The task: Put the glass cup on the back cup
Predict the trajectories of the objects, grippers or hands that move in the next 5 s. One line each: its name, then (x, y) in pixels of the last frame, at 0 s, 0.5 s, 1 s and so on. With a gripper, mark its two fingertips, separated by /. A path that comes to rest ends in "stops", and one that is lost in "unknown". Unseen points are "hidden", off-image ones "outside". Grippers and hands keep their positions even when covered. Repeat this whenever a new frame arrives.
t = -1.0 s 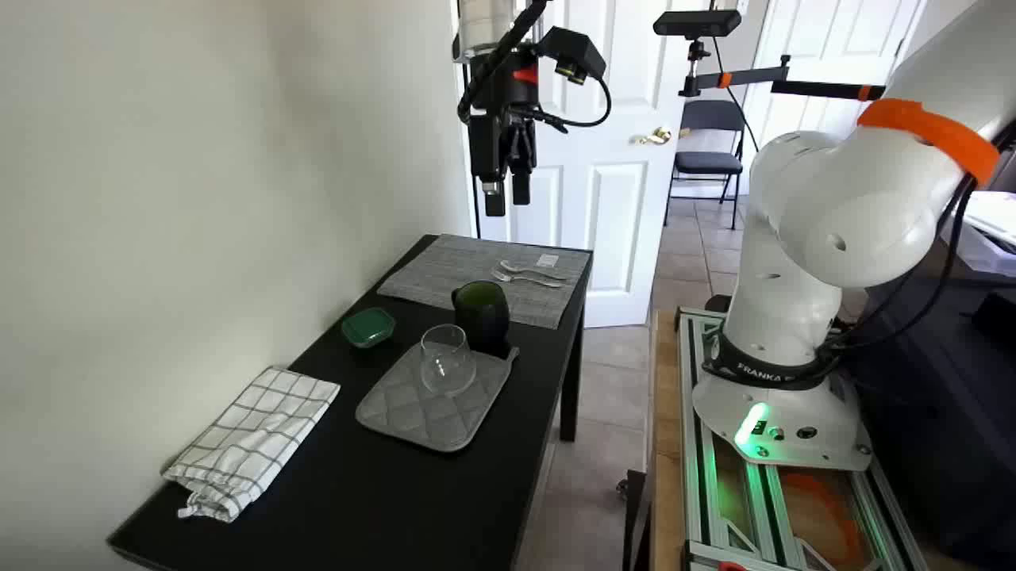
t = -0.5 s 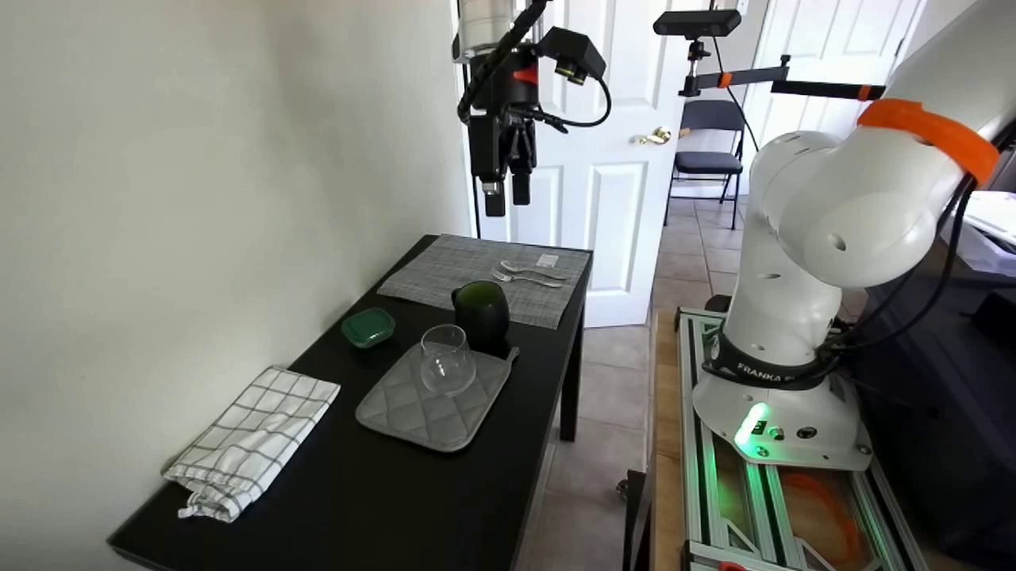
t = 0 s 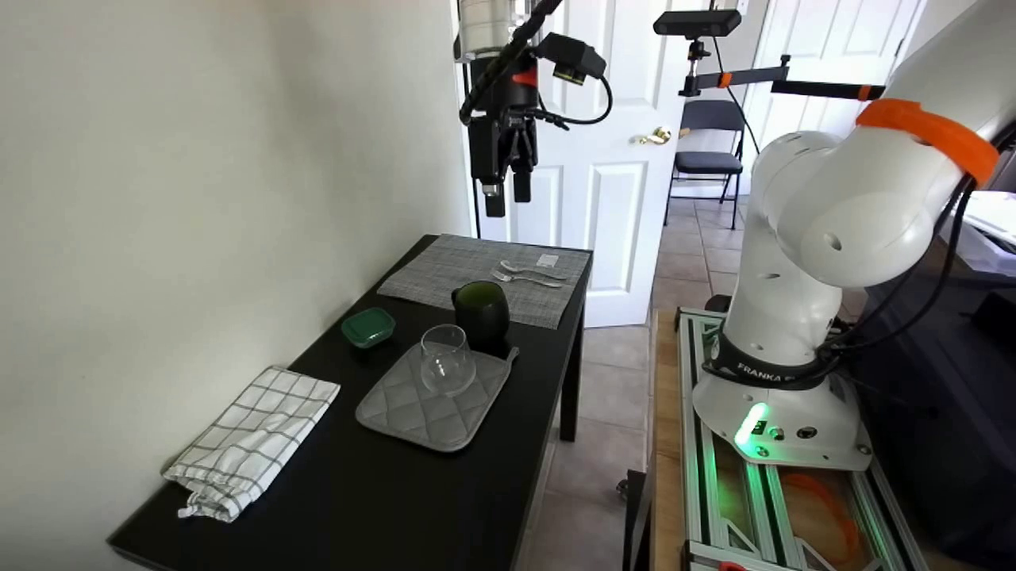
clear glass cup: (448, 360) (448, 360) (448, 360) (448, 360) (448, 360) (448, 360) (448, 360) (447, 360) (437, 345) (428, 302) (457, 257)
gripper: (522, 203)/(498, 217) (491, 216)/(465, 243) (474, 255)/(451, 287) (464, 280)/(441, 314) (458, 295)/(436, 330) (462, 308)/(444, 338) (461, 321)/(451, 338) (455, 332)/(454, 334) (450, 326)/(449, 328) (440, 275)/(439, 276) (474, 224)/(473, 225)

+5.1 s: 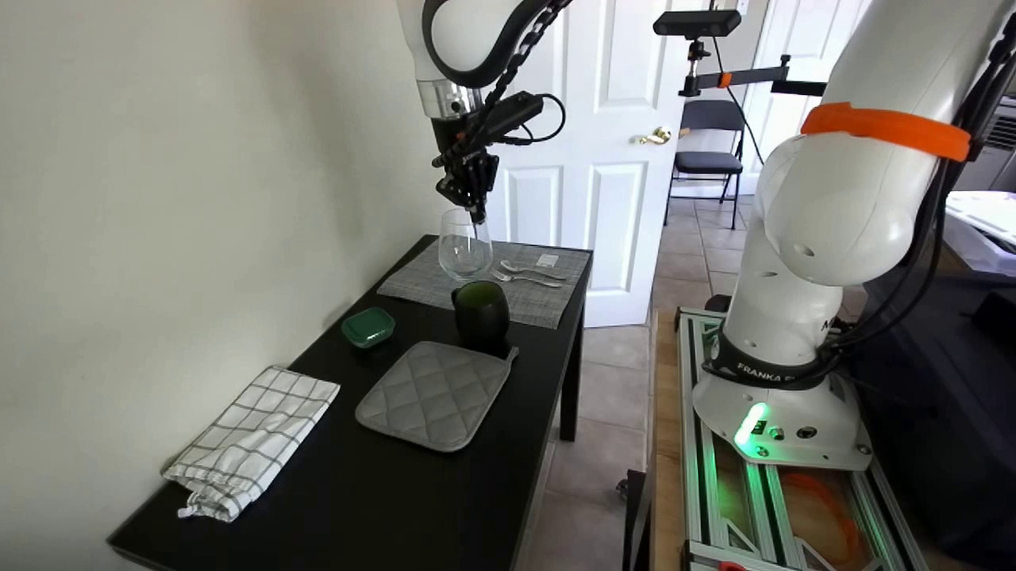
clear glass cup: (465, 246) (477, 256) (479, 267) (480, 270) stops
gripper: (481, 220)/(479, 222) (491, 231)/(489, 232) (491, 240)/(490, 242) (492, 243)/(491, 244) (495, 244)/(494, 245) (490, 248)/(489, 249) (490, 253)/(489, 254) (493, 244)/(476, 261) (485, 213)/(455, 239) (472, 162)/(437, 185) (478, 127)/(439, 148)

